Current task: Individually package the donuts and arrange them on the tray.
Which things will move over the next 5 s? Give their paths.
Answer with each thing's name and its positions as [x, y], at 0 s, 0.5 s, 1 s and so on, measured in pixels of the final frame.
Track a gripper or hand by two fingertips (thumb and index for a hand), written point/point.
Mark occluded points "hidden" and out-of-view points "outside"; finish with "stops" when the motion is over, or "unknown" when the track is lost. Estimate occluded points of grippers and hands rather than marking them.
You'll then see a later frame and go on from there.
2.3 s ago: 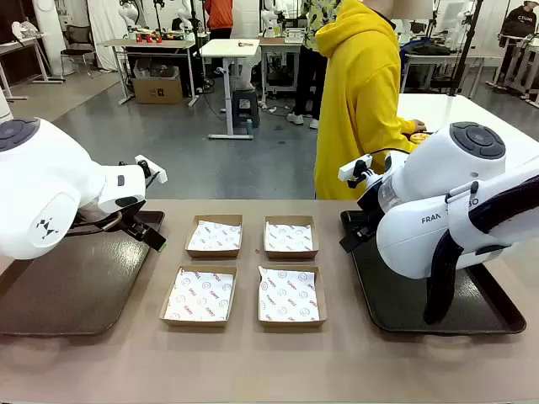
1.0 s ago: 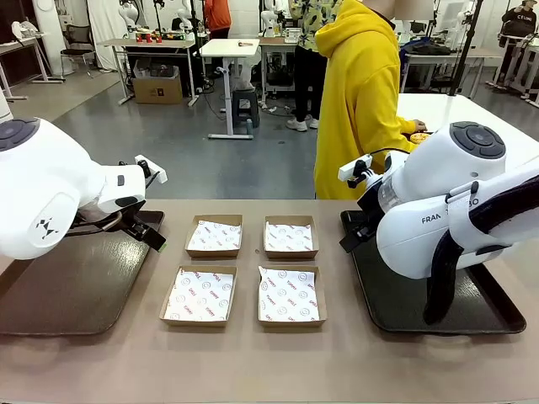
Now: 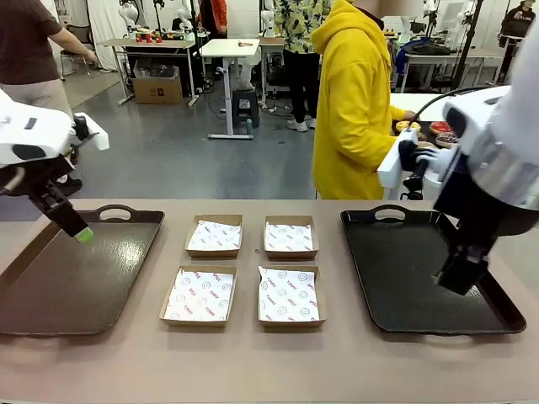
small black serving tray: [430, 137] [410, 142] [370, 147] [307, 148] [264, 152] [259, 162] [256, 166] [248, 171] [247, 173] [255, 168] [264, 163]
red glazed donut: [444, 128] [431, 136] [396, 144] [330, 149] [283, 155] [279, 167] [281, 170] [274, 175] [272, 177] [279, 172] [287, 167]
dark donut with white drizzle: [450, 140] [419, 145] [368, 148] [293, 148] [243, 150] [234, 161] [231, 166] [223, 173] [221, 175] [230, 170] [239, 165]
yellow sprinkled donut: [408, 127] [397, 130] [368, 133] [316, 136] [285, 140] [283, 150] [279, 151] [270, 154] [267, 155] [275, 151] [283, 147]
brown chocolate donut: [414, 137] [386, 138] [344, 137] [286, 135] [251, 137] [247, 145] [239, 148] [228, 153] [225, 155] [234, 150] [244, 146]
hand on the left: outside outside [332, 142]/[327, 152] [261, 138]/[256, 146] [219, 139]/[214, 144] [211, 148]/[205, 152] [199, 153]/[193, 159] [189, 160]/[183, 167] [187, 163]/[181, 169] [197, 158]/[191, 164] [207, 152]/[202, 158]
hand on the right: [413, 118]/[419, 120] [417, 127]/[425, 128] [398, 135]/[406, 137] [346, 142]/[354, 146] [311, 150]/[320, 155] [312, 161]/[322, 167] [314, 161]/[323, 168] [306, 163]/[316, 169] [302, 163]/[312, 168] [308, 159]/[319, 165] [315, 155]/[325, 161]
robot's left gripper: [86, 238]/[62, 210] [95, 242]/[71, 213] [99, 228]/[88, 224] [32, 184]/[54, 214] [12, 202]/[24, 235] [15, 206]/[22, 236] stops
robot's right gripper: [466, 230]/[444, 281] [465, 232]/[442, 281] [471, 214]/[451, 217] outside outside outside outside outside outside outside [491, 249]/[464, 213]

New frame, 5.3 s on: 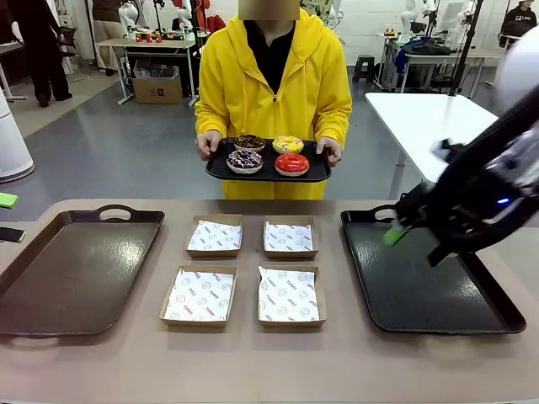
paper-lined cardboard box: [291, 296] [291, 296] [291, 296] [291, 296] [291, 296] [291, 296] [291, 296] [289, 297] [282, 282] [277, 250] [293, 198]
robot's right gripper: [433, 263]/[392, 241] [396, 286]/[351, 275] [396, 286]/[351, 276] [385, 283]/[339, 277] [348, 287]/[304, 283] [340, 295]/[298, 292] [318, 297]/[308, 297] [318, 297]/[311, 296] [315, 295]/[314, 295] [308, 233]/[308, 233] [325, 180]/[325, 180]

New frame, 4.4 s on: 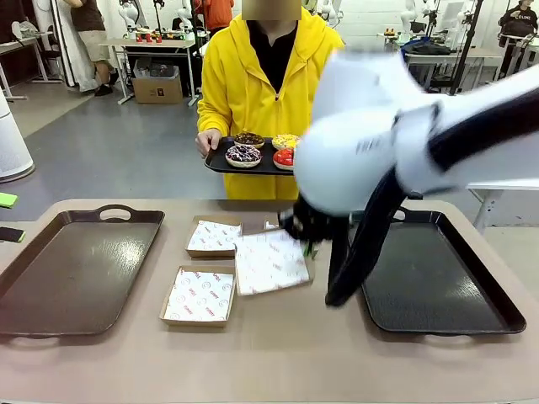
red glazed donut: [290, 159] [290, 160] [289, 159] [287, 159] [282, 147] [292, 167] [296, 180] [296, 183] [320, 196] [360, 216] [400, 237]
brown chocolate donut: [248, 141] [248, 140] [247, 140] [246, 140] [248, 142] hidden [250, 146] [244, 148] stops
paper-lined cardboard box: [274, 261] [290, 209] [298, 185] [299, 183] [299, 183] [299, 185] [299, 185] [299, 185] [324, 197] [366, 217] [408, 237]
hand on the left: [214, 147]/[208, 152] [215, 147]/[207, 153] [247, 144]/[251, 143] [278, 150]/[296, 148] [277, 145]/[300, 145] [289, 161]/[309, 168] [258, 148]/[273, 146] [219, 148]/[222, 149] [205, 155]/[201, 160] stops
robot's left gripper: [15, 206]/[23, 237] [15, 206]/[23, 237] [15, 206]/[23, 237] [15, 206]/[23, 237] [15, 206]/[23, 237] [15, 206]/[23, 237] [15, 206]/[23, 237] [15, 206]/[23, 237] [46, 194]/[42, 221] [115, 175]/[91, 190] [167, 210]/[135, 210]
robot's right gripper: [306, 255]/[306, 255] [325, 180]/[324, 180] [329, 176]/[328, 176] [327, 176]/[326, 176] [327, 176]/[327, 176] [327, 176]/[327, 176] [327, 176]/[327, 176] [327, 176]/[327, 176] [354, 168]/[354, 168] [430, 200]/[429, 200] [450, 230]/[449, 230]

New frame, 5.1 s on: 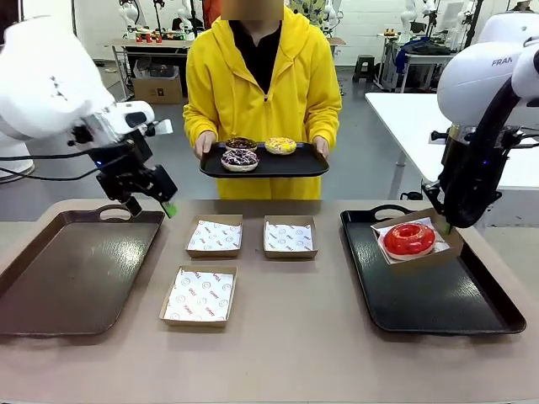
small black serving tray: [264, 160] [271, 158] [277, 157] stops
red glazed donut: [408, 241] [407, 241] [406, 242] [405, 258] [403, 276] [400, 288] [397, 289] stops
dark donut with white drizzle: [239, 160] [246, 158] [254, 157] stops
yellow sprinkled donut: [280, 146] [287, 145] [293, 144] stops
brown chocolate donut: [241, 145] [248, 143] [255, 142] stops
paper-lined cardboard box: [416, 241] [415, 241] [414, 241] [412, 257] [410, 276] [407, 287] [404, 288] stops
hand on the left: [205, 151]/[201, 157] [213, 149]/[209, 155] [221, 146]/[216, 153] stops
hand on the right: [320, 152]/[325, 157] [327, 152]/[332, 157] [333, 151]/[338, 157] stops
robot's left gripper: [173, 215]/[140, 214] [186, 238]/[149, 233] [186, 237]/[148, 232] [188, 237]/[150, 233] [198, 258]/[156, 256] [192, 282]/[151, 280] [192, 288]/[151, 286] [193, 290]/[152, 288] [181, 291]/[171, 291] [182, 297]/[170, 296] [176, 295]/[175, 295]
robot's right gripper: [448, 233]/[447, 233] [445, 235]/[444, 235] [445, 235]/[444, 235] [443, 236]/[443, 236] [439, 270]/[439, 270] [438, 281]/[437, 281] [432, 285]/[432, 285] [448, 285]/[412, 283] [450, 283]/[409, 280] [453, 280]/[408, 277] [454, 281]/[409, 278]

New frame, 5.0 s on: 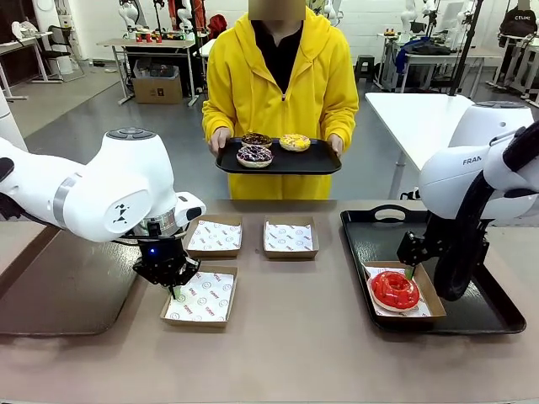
small black serving tray: [278, 156] [278, 154] [278, 152] [278, 152] [278, 154] [279, 155] [281, 155] [273, 155] [261, 156] stops
dark donut with white drizzle: [254, 156] [254, 154] [254, 151] [254, 151] [251, 149] [239, 146] [223, 178] [223, 178] [223, 178] [221, 181] [205, 187]
yellow sprinkled donut: [295, 142] [295, 140] [296, 138] [297, 138] [297, 139] [298, 140] [298, 141] [290, 141] [279, 143] stops
brown chocolate donut: [257, 141] [258, 138] [258, 136] [259, 136] [260, 137] [260, 139] [260, 139] [252, 140] [241, 142] stops
paper-lined cardboard box: [200, 297] [204, 254] [207, 210] [213, 186] [217, 178] [219, 178] [219, 179] [219, 180] [219, 180] [216, 181] [198, 186]
hand on the left: [221, 146]/[216, 152] [229, 138]/[221, 147] [237, 130]/[226, 141] [260, 130]/[256, 140] [262, 142]/[269, 154] [253, 138]/[259, 148] [238, 164]/[240, 176] [218, 144]/[215, 154] [206, 144]/[202, 151] outside outside
hand on the right: [334, 150]/[339, 156] [334, 149]/[339, 154] [334, 148]/[339, 153] [334, 148]/[339, 153] [334, 149]/[339, 155] [335, 150]/[340, 156] [336, 149]/[341, 156] [329, 150]/[335, 155] [318, 151]/[323, 157] stops
robot's left gripper: [176, 295]/[175, 295] [184, 254]/[183, 254] [179, 195]/[178, 195] [186, 180]/[186, 180] [191, 173]/[191, 173] [193, 173]/[193, 173] [193, 173]/[192, 173] [193, 173]/[192, 173] [193, 173]/[192, 173] [193, 173]/[192, 173] [174, 178]/[174, 178]
robot's right gripper: [454, 281]/[409, 278] [478, 264]/[435, 248] outside outside outside outside outside outside outside outside outside

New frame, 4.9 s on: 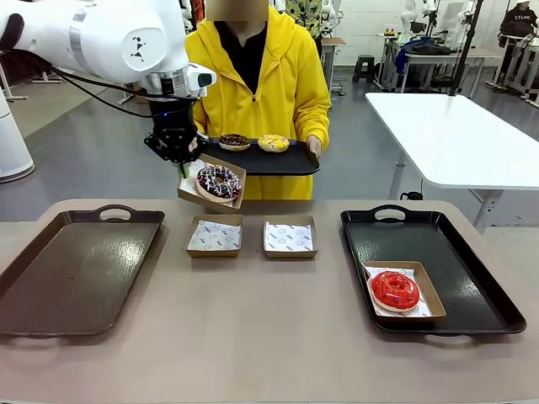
small black serving tray: [255, 157] [271, 157] [280, 157] [282, 155] [282, 155] stops
dark donut with white drizzle: [218, 183] [152, 201] [112, 219] [113, 220] [112, 221] [92, 250] [85, 278] [85, 282] [85, 281] [87, 281] [94, 282]
yellow sprinkled donut: [273, 143] [289, 143] [297, 143] [300, 142] [299, 142] [298, 141] stops
brown chocolate donut: [235, 142] [250, 141] [259, 141] [262, 140] [261, 139] stops
paper-lined cardboard box: [212, 183] [142, 199] [102, 217] [103, 218] [101, 219] [82, 248] [74, 276] [74, 280] [74, 279] [76, 280] [83, 280]
hand on the left: outside [211, 146]/[208, 154] [221, 146]/[217, 153] stops
hand on the right: [312, 151]/[318, 157] [328, 151]/[333, 157] [336, 152]/[341, 158] [339, 151]/[344, 157] [337, 151]/[342, 157] [336, 149]/[341, 155] outside outside outside outside outside
robot's left gripper: [184, 176]/[184, 176] [119, 190]/[118, 190] [74, 209]/[73, 209] [75, 210]/[74, 210] [74, 210]/[74, 210] [53, 240]/[52, 240] [47, 270]/[47, 270] [48, 270]/[47, 270] [48, 270]/[47, 270] [49, 271]/[48, 271] [55, 274]/[54, 275]
robot's right gripper: outside [487, 211]/[471, 180] [427, 213]/[402, 191] [429, 212]/[404, 189] [427, 210]/[400, 189] [378, 195]/[343, 188] [357, 196]/[322, 195] [331, 215]/[297, 215] [331, 220]/[297, 219] [329, 220]/[296, 219] [331, 229]/[298, 228]

